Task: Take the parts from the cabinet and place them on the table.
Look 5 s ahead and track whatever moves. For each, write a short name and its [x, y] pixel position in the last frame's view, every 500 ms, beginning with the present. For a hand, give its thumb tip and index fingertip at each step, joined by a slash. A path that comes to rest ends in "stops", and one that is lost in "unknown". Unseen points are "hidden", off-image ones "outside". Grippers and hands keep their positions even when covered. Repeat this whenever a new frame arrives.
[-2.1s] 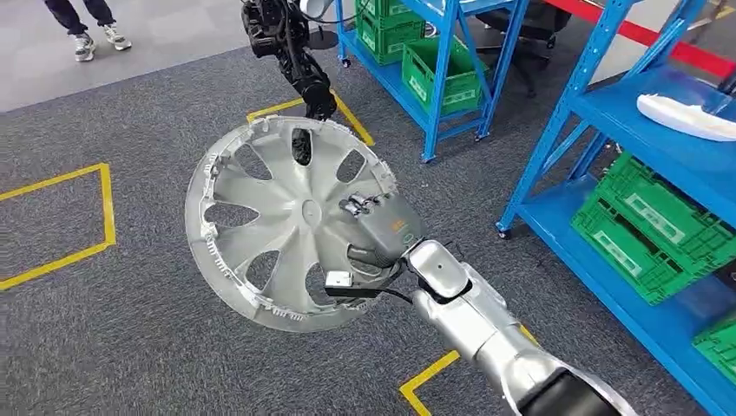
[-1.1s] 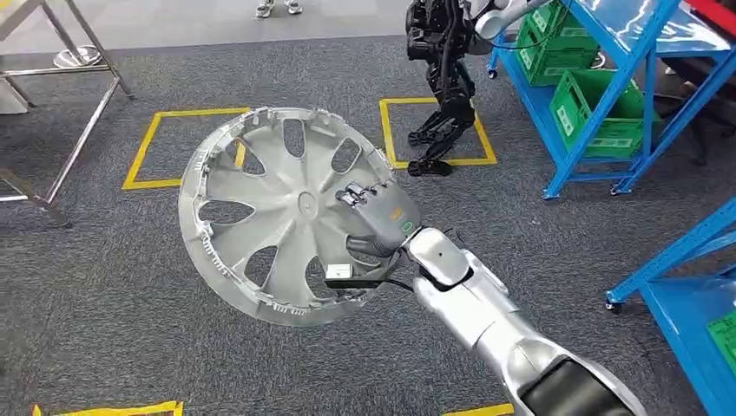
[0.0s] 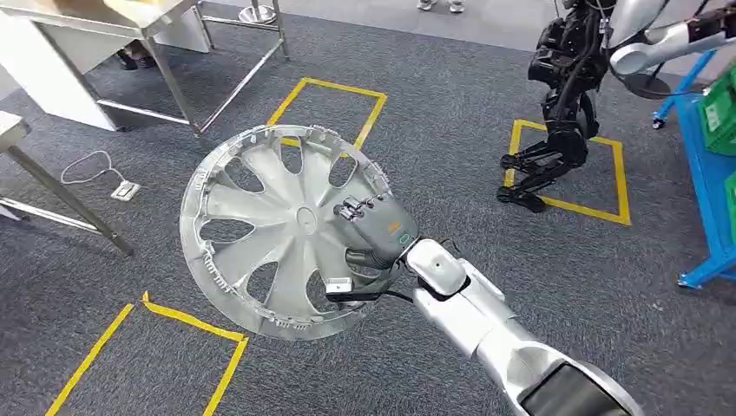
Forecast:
silver hubcap: [289, 232] [293, 242] [291, 243] [291, 244] [290, 248] [291, 252] [294, 254] [298, 256] [293, 251] [301, 256] [305, 258]
robot hand: [343, 255]/[336, 214] [347, 264]/[341, 222] [345, 264]/[338, 223] [345, 265]/[338, 224] [344, 268]/[336, 227] [344, 271]/[336, 230] [347, 272]/[338, 232] [350, 274]/[340, 234] [347, 270]/[339, 230] [352, 274]/[344, 234] [355, 276]/[347, 237]

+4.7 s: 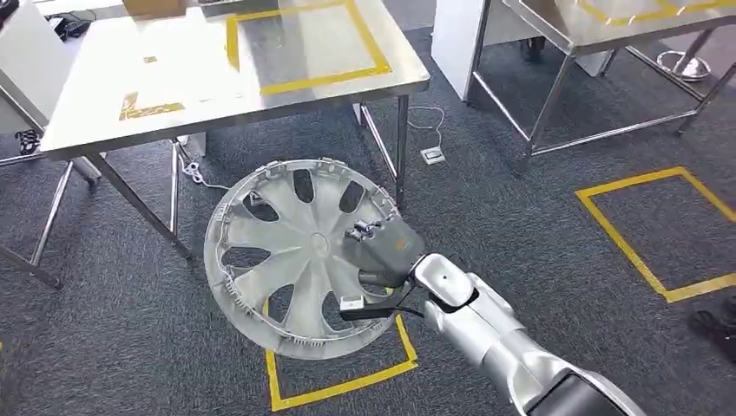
silver hubcap: [305, 259] [305, 257] [301, 254] [295, 237] [292, 219] [290, 205] [295, 204] [302, 209] [305, 211] [306, 209] [310, 208]
robot hand: [355, 276]/[347, 237] [355, 276]/[347, 237] [352, 273]/[344, 233] [348, 258]/[340, 217] [345, 241]/[338, 200] [344, 228]/[336, 186] [347, 226]/[339, 185] [352, 230]/[345, 190] [355, 232]/[347, 192] stops

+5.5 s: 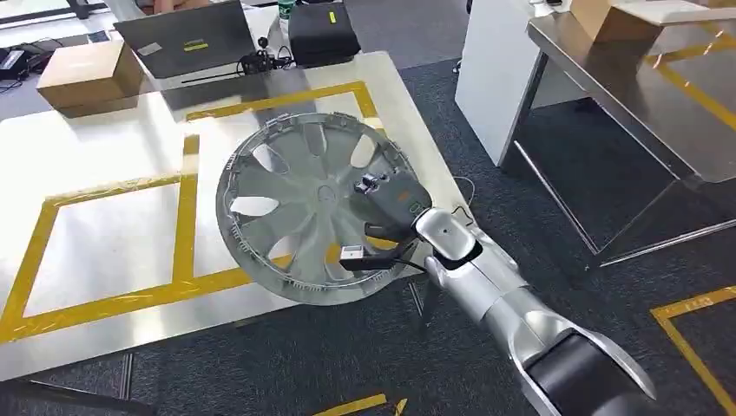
silver hubcap: [316, 208] [314, 211] [309, 200] [303, 188] [299, 179] [300, 180] [305, 171] [309, 156] [314, 164] [314, 176] [311, 191]
robot hand: [363, 229]/[355, 190] [361, 232]/[353, 192] [355, 219]/[344, 176] [350, 205]/[334, 161] [346, 194]/[327, 145] [349, 190]/[329, 132] [354, 186]/[339, 123] [358, 176]/[350, 112] [360, 182]/[351, 123] [359, 191]/[347, 132] [356, 200]/[340, 139]

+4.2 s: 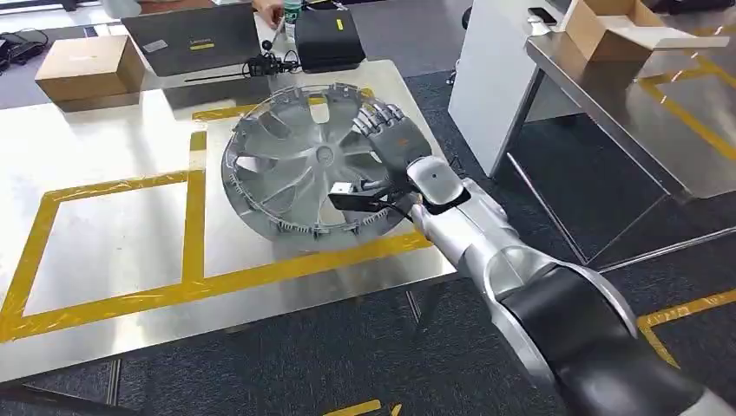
silver hubcap: [316, 168] [313, 182] [309, 197] [305, 195] [304, 196] [312, 205] [314, 204] [314, 194] [305, 165] [288, 151] [294, 169]
robot hand: [361, 185]/[352, 128] [358, 194]/[344, 135] [355, 203]/[337, 142] [355, 203]/[342, 144] [357, 205]/[348, 147] [364, 212]/[355, 156] [364, 210]/[356, 154] [363, 203]/[356, 147] [361, 191]/[356, 135] stops
human hand: [283, 13]/[276, 29] [284, 14]/[275, 30] [285, 16]/[274, 31] [285, 20]/[267, 28] [284, 21]/[265, 25] [285, 12]/[279, 20] [288, 64]/[286, 76] [301, 105]/[293, 117] [310, 94]/[296, 94] [282, 63]/[272, 70] [286, 10]/[282, 19]

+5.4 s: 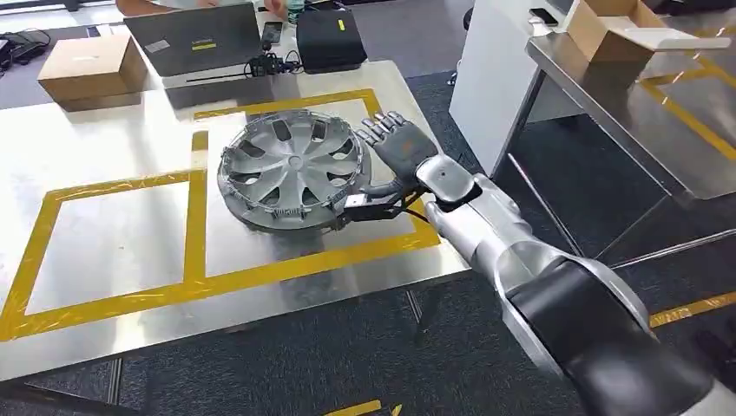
silver hubcap: [294, 169] [292, 162] [289, 156] [305, 138] [311, 119] [334, 99] [344, 90] [350, 84] [360, 78] [388, 76] [391, 76]
robot hand: [361, 191]/[357, 132] [356, 189]/[353, 132] [352, 188]/[349, 131] [374, 181]/[373, 124] [388, 172]/[388, 114] [390, 175]/[390, 116] [393, 180]/[393, 124] [396, 186]/[396, 132] [398, 192]/[398, 140] [397, 198]/[396, 146] [414, 229]/[408, 183]

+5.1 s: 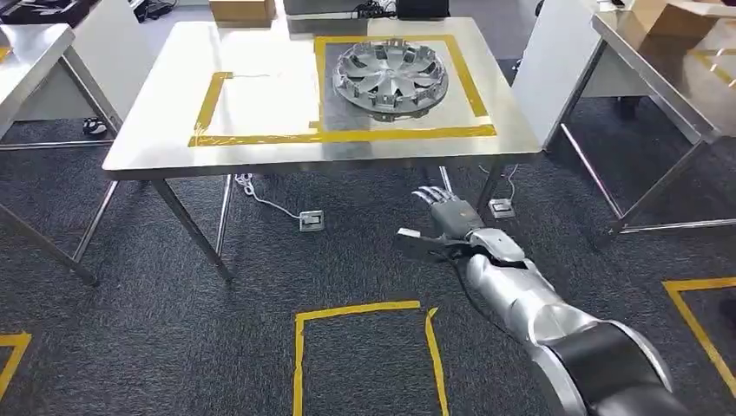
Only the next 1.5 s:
robot hand: [419, 237]/[412, 192] [434, 296]/[426, 261] [427, 344]/[431, 322] [447, 397]/[453, 374]

